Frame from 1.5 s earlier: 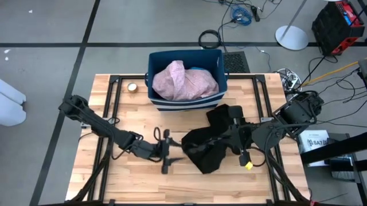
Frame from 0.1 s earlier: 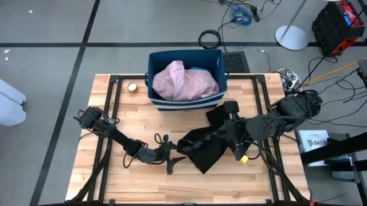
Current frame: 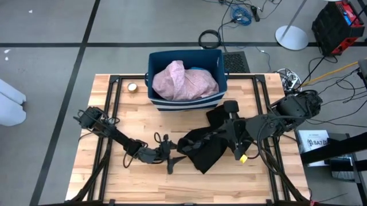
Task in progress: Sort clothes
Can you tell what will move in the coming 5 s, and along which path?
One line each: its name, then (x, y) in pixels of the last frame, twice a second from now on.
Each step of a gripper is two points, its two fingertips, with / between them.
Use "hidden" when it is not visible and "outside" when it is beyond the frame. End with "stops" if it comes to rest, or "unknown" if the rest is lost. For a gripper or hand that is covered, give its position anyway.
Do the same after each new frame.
black garment with gray ribbed band: (198, 149) (199, 149) (200, 150) (186, 142) (164, 128) (166, 140) (171, 152) (169, 151) (168, 151) stops
robot's left gripper: (185, 147)/(186, 156) (185, 147)/(187, 156) (185, 152)/(185, 152) (171, 142)/(171, 142) (150, 120)/(150, 120) (152, 147)/(152, 147) (156, 168)/(157, 168) (154, 155)/(154, 155) (150, 160)/(152, 164) (142, 157)/(144, 163) (149, 146)/(150, 154)
robot's right gripper: (212, 133)/(212, 133) (214, 133)/(213, 133) (218, 132)/(218, 132) (213, 135)/(213, 135) (186, 116)/(186, 116) (190, 148)/(190, 148) (190, 157)/(190, 157) (179, 130)/(179, 130) (174, 132)/(174, 132) (175, 135)/(175, 134) (173, 137)/(174, 131)

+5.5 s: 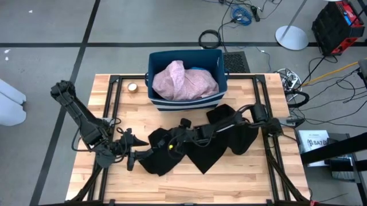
robot's right gripper: (172, 139)/(174, 132) (180, 133)/(180, 133) (165, 146)/(165, 146) (160, 156)/(160, 152) (160, 163)/(161, 154) (162, 163)/(162, 153) (162, 164)/(162, 153) (162, 164)/(161, 153) (159, 168)/(158, 157) (158, 167)/(157, 157) (156, 168)/(154, 158)

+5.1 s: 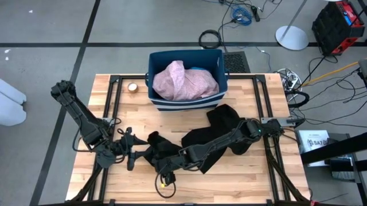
black garment with gray ribbed band: (161, 151) (162, 151) (164, 151) (165, 139) (167, 124) (185, 76) (202, 73) (206, 76) stops
robot's right gripper: (155, 169)/(153, 158) (160, 156)/(160, 146) (168, 157)/(168, 149) (166, 154)/(165, 153) (167, 133)/(167, 132) (189, 78)/(189, 77) (202, 65)/(203, 64) (198, 70)/(200, 66) (202, 66)/(205, 60) (214, 101)/(215, 94) (244, 121)/(248, 116)

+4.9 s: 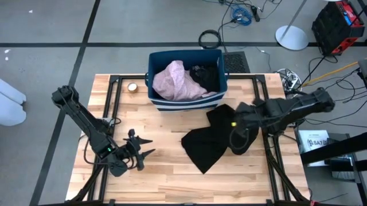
black shorts with white tag: (220, 137) (220, 137) (220, 137) (219, 138) (215, 138) (210, 137) (209, 143) (209, 145) (207, 145) (202, 143) (196, 142)
robot's left gripper: (153, 141)/(155, 150) (155, 138)/(158, 146) (157, 137)/(160, 145) (157, 137)/(160, 145) (158, 138)/(160, 146) (164, 144)/(165, 153) (171, 150)/(172, 158) (182, 142)/(184, 150) (184, 140)/(186, 147) (189, 144)/(189, 146) (184, 152)/(184, 152)
robot's right gripper: (239, 121)/(243, 114) (243, 123)/(248, 118) (240, 124)/(244, 119) (241, 130)/(243, 127) (226, 128)/(226, 128) (235, 124)/(235, 124) (228, 112)/(228, 112) (239, 114)/(239, 114) stops

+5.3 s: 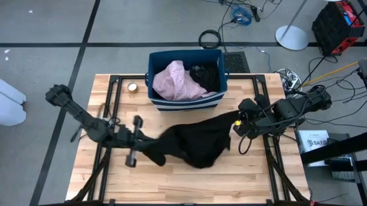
black shorts with white tag: (193, 141) (181, 147) (179, 150) (179, 150) (180, 150) (180, 149) (180, 149) (180, 148) (181, 141) (168, 126) (152, 110)
robot's left gripper: (160, 142)/(160, 142) (152, 139)/(152, 139) (144, 152)/(143, 152) (145, 150)/(145, 150) (147, 146)/(147, 146) (147, 146)/(147, 147) (148, 147)/(148, 147) (147, 146)/(147, 147) (143, 145)/(143, 146) (125, 112)/(125, 112) (86, 64)/(86, 64)
robot's right gripper: (236, 112)/(237, 111) (231, 117)/(236, 108) (206, 157)/(203, 146) (191, 171)/(188, 163) (192, 180)/(190, 171) (188, 181)/(189, 171) (188, 177)/(189, 170) (192, 167)/(192, 167) (211, 123)/(211, 123) (224, 84)/(224, 84) (226, 48)/(226, 48)

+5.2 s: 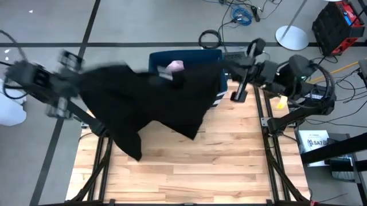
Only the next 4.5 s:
black shorts with white tag: (146, 103) (163, 134) (180, 164) (180, 167) (175, 162) (175, 162) (175, 162) (176, 162) stops
robot's left gripper: (91, 77)/(91, 78) (143, 160)/(143, 160) (137, 193)/(137, 194) (150, 155)/(150, 155) (150, 146)/(150, 146) (151, 146)/(151, 147) (151, 150)/(152, 156) (154, 134)/(156, 143) (153, 124)/(158, 133) (154, 124)/(159, 132)
robot's right gripper: (222, 59)/(222, 59) (232, 120)/(232, 120) (249, 160)/(249, 160) (221, 127)/(221, 127) (204, 131)/(204, 131) (203, 142)/(203, 142) (205, 151)/(205, 145) (208, 159)/(207, 149) (217, 153)/(217, 151) (211, 155)/(211, 155)

